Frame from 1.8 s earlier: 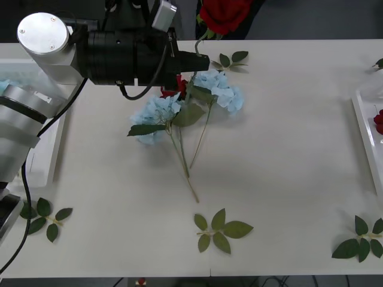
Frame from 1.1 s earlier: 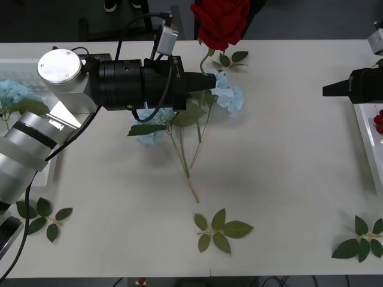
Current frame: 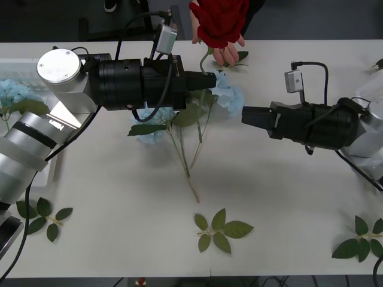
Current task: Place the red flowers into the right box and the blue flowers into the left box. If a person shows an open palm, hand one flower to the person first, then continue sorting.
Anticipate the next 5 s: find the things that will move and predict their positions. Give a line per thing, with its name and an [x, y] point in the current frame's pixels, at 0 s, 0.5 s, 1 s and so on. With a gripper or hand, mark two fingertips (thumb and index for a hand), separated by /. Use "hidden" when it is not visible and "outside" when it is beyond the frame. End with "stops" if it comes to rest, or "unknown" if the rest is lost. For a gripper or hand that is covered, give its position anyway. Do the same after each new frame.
large red rose: [211, 66] [211, 66] [210, 65] [213, 62] [233, 49] [268, 25] [239, 9] [221, 6] [218, 5] [212, 4] hidden
human hand: [194, 43]/[220, 65] [189, 57]/[211, 75] [187, 64]/[208, 81] [187, 65]/[206, 83] [186, 66]/[202, 85] [184, 66]/[200, 85] [187, 49]/[205, 62] outside outside outside outside
robot's left gripper: [215, 79]/[215, 79] [215, 79]/[215, 78] [215, 77]/[214, 76] [214, 76]/[213, 73] [218, 86]/[208, 64] [218, 84]/[208, 63] [176, 104]/[165, 88] [135, 117]/[116, 121] [121, 127]/[93, 137] [142, 117]/[111, 140] [154, 127]/[123, 147]
robot's right gripper: [242, 115]/[242, 110] [207, 112]/[209, 105] [187, 104]/[189, 102] [187, 104]/[187, 103] [216, 95]/[216, 95] [258, 43]/[258, 43] [232, 3]/[232, 3] outside outside outside [222, 48]/[243, 39]

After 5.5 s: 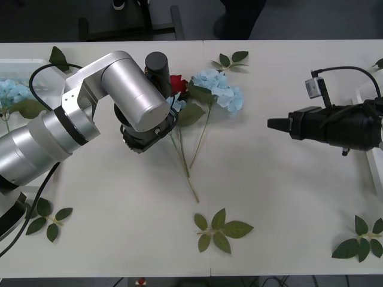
blue hydrangea: [168, 137] [168, 137] [167, 138] [166, 138] [166, 139] [158, 142] [150, 145] [138, 139] [113, 121] [71, 97] [21, 95]
blue hydrangea: [213, 108] [213, 108] [213, 108] [213, 108] [213, 108] [213, 108] [213, 108] [216, 109] [221, 105] [227, 80] [219, 50]
robot's left gripper: [168, 127]/[142, 148] [171, 132]/[146, 152] [177, 129]/[152, 148] [174, 134]/[148, 152] [173, 140]/[148, 157] [163, 147]/[157, 150] [160, 149]/[159, 149] [138, 148]/[137, 148] [135, 120]/[134, 120] [75, 105]/[74, 105] outside
robot's right gripper: [270, 123]/[288, 118] [236, 127]/[257, 133] [225, 122]/[250, 129] [233, 110]/[262, 119] [218, 119]/[248, 127] [203, 119]/[231, 128] [200, 110]/[228, 118] [209, 117]/[228, 121] [219, 119]/[219, 119] [226, 87]/[226, 87] [218, 45]/[218, 45]

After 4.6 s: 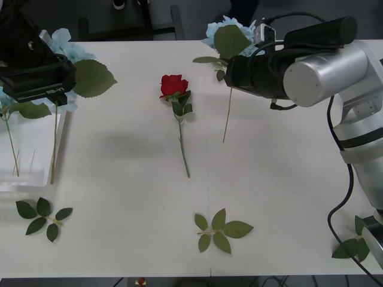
blue hydrangea: [59, 94] [11, 95] [2, 106] [9, 112] [13, 113] stops
blue hydrangea: [231, 67] [216, 46] [204, 49] [206, 47] [223, 31] [235, 15] [222, 12] [209, 10] [198, 8] hidden hidden
human hand: outside outside [178, 33]/[188, 51] outside outside [156, 70]/[180, 96] outside outside outside outside outside
robot's left gripper: [61, 101]/[60, 101] outside outside outside [6, 99]/outside [28, 105]/outside [43, 93]/[12, 110] stops
robot's right gripper: [230, 76]/[231, 76] [214, 44]/[214, 44] [198, 54]/[198, 54] [197, 59]/[197, 59] [229, 11]/[229, 11] outside outside outside outside outside [191, 14]/[236, 2]

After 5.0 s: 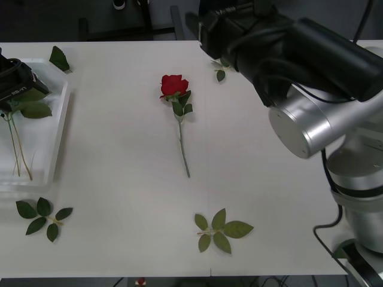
red rose with leaves: [178, 117] [178, 117] [178, 117] [178, 117] [178, 117] [177, 118] [174, 122] [166, 120] [158, 107] [159, 87] [159, 67]
robot's left gripper: [44, 92]/[12, 108] [62, 96]/[32, 112] [114, 97]/[87, 114] [163, 116]/[137, 131] [196, 117]/[173, 135] [189, 118]/[166, 133] [177, 123]/[173, 126] [176, 127]/[176, 127] [159, 118]/[159, 118] [143, 81]/[143, 81] [146, 59]/[146, 59]
robot's right gripper: [191, 14]/[236, 2] [228, 102]/[259, 94] [235, 111]/[258, 98] [261, 108]/[279, 89] [267, 104]/[284, 85] stops

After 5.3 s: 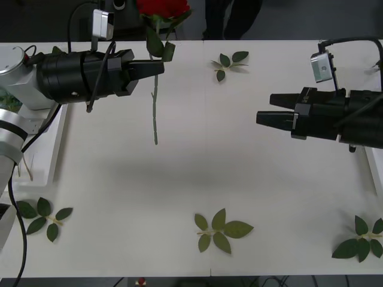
red rose with leaves: [160, 55] [180, 53] [200, 52] [209, 51] [210, 51] [262, 50] [351, 47] hidden hidden [381, 123] [380, 124]
robot's left gripper: [163, 65]/[163, 65] [207, 54]/[207, 54] [208, 51]/[208, 51] [212, 56]/[212, 56] [213, 58]/[210, 54] [214, 60]/[209, 52] [198, 68]/[194, 57] [125, 97]/[131, 81] [113, 113]/[117, 97] [146, 140]/[143, 125] [149, 140]/[145, 126]
robot's right gripper: [257, 114]/[269, 99] [222, 122]/[231, 113] [197, 102]/[207, 96] [190, 98]/[190, 98] [190, 98]/[190, 98] [243, 95]/[243, 94] [355, 109]/[355, 109] outside outside outside outside

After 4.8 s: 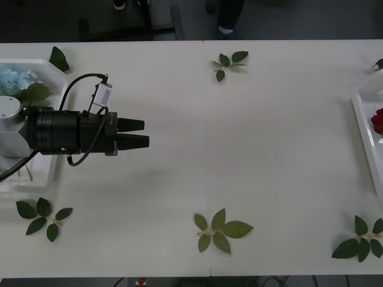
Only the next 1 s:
robot's right gripper: outside [372, 110]/[382, 107] [293, 103]/[298, 87]

